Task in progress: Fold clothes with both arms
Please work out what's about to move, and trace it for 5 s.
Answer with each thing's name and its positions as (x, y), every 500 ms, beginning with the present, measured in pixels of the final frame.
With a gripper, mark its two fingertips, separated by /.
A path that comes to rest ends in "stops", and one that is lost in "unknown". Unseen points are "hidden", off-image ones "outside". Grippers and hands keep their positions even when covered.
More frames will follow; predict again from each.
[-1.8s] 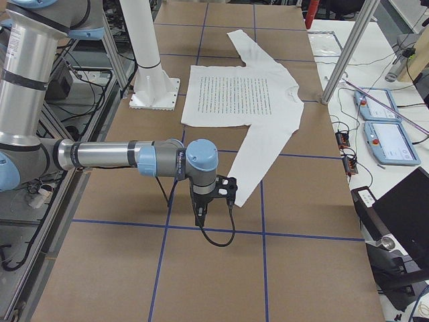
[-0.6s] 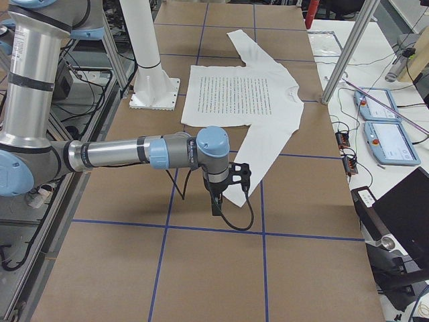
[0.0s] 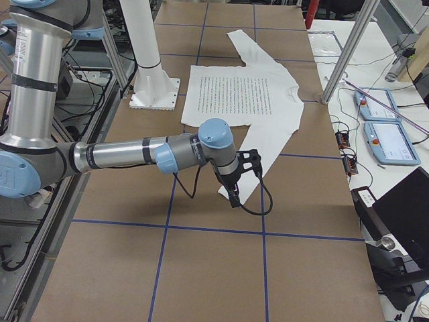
robot's right gripper: (233, 182)/(237, 204) (238, 181)/(238, 202) (240, 186)/(240, 203) (244, 193)/(244, 207) (243, 196)/(243, 208) (242, 197)/(242, 202) (245, 187)/(245, 188) (258, 170)/(258, 171) (277, 140)/(277, 140) (284, 101)/(284, 101) (285, 70)/(285, 70)

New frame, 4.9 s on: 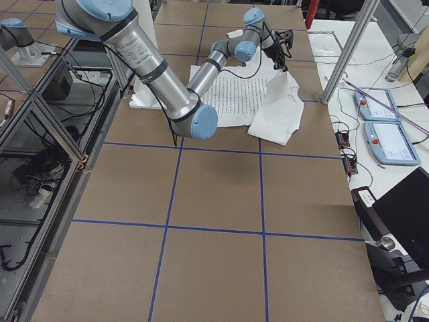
robot's left gripper: outside outside outside outside outside outside outside (247, 8)/(241, 13) (240, 23)/(235, 29) (235, 30)/(230, 36) (231, 30)/(226, 35)
robot's right gripper: (286, 72)/(286, 72) (276, 56)/(276, 57) (272, 50)/(272, 50) (264, 51)/(264, 51) (262, 44)/(262, 53) (269, 52)/(267, 62) (273, 77)/(274, 88) (262, 116)/(268, 131) (253, 138)/(260, 154) stops

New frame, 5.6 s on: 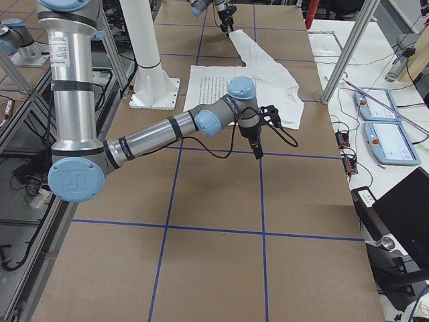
robot's left gripper: (233, 33)/(228, 37) (232, 36)/(231, 37) (234, 38)/(234, 38) (249, 41)/(249, 41) (269, 49)/(269, 49) (272, 63)/(272, 63) (258, 85)/(258, 85) (246, 97)/(246, 97) (244, 93)/(240, 95) (258, 65)/(250, 70) (270, 37)/(261, 42)
robot's right gripper: (252, 141)/(259, 158) (253, 141)/(260, 157) (253, 140)/(260, 157) (253, 140)/(260, 157) (253, 141)/(260, 158) (253, 141)/(260, 158) (253, 141)/(260, 158) (253, 142)/(260, 159) (257, 137)/(263, 154) (262, 108)/(265, 121) (255, 85)/(256, 96)

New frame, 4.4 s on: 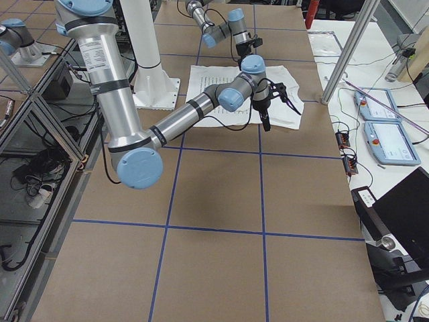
robot's left gripper: (254, 72)/(247, 76) (269, 42)/(259, 47) (271, 26)/(261, 32) (270, 25)/(260, 31) (270, 25)/(260, 31) (270, 26)/(260, 32) (270, 26)/(260, 32) (270, 26)/(260, 32) (260, 29)/(251, 34) (235, 37)/(230, 42) (212, 54)/(209, 59)
robot's right gripper: (263, 114)/(267, 129) (256, 89)/(257, 100) (255, 81)/(254, 90) (254, 86)/(252, 93) (251, 95)/(249, 100) (255, 108)/(257, 109) (277, 119)/(283, 119) (271, 114)/(276, 120) (242, 112)/(241, 124) (215, 117)/(213, 130) (201, 118)/(198, 130)

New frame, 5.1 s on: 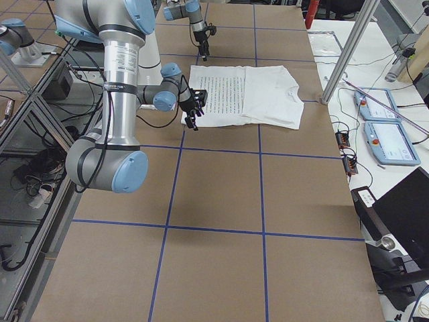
robot's left gripper: (209, 56)/(206, 61) (201, 61)/(199, 67) (198, 65)/(197, 68) (196, 65)/(194, 69) (194, 66)/(193, 69) (195, 67)/(195, 67) (196, 66)/(196, 66) (196, 64)/(196, 64) stops
robot's right gripper: (200, 117)/(197, 130) (198, 117)/(196, 130) (199, 118)/(196, 130) (199, 118)/(196, 130) (198, 118)/(196, 131) (198, 118)/(195, 131) (196, 115)/(193, 128) (192, 115)/(189, 128) (190, 114)/(187, 125) (186, 117)/(184, 124) (184, 121)/(183, 125)

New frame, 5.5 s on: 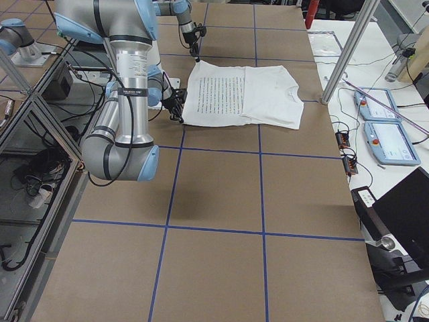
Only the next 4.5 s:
white long-sleeve printed shirt: (242, 96) (240, 96) (239, 96) (242, 98) (249, 99) (252, 100) (254, 101) stops
robot's left gripper: (199, 62)/(199, 62) (194, 50)/(194, 50) (198, 37)/(198, 37) (219, 35)/(219, 35) (242, 36)/(242, 36) (258, 44)/(258, 44) (263, 52)/(263, 52) (271, 60)/(271, 61) (273, 64)/(273, 64) (268, 60)/(267, 64)
robot's right gripper: (183, 122)/(183, 123) (173, 105)/(173, 105) (178, 90)/(178, 91) (199, 90)/(199, 91) (226, 98)/(226, 98) (243, 103)/(243, 104) (261, 106)/(261, 106) (275, 118)/(275, 118) (276, 121)/(276, 121) (276, 114)/(276, 119)

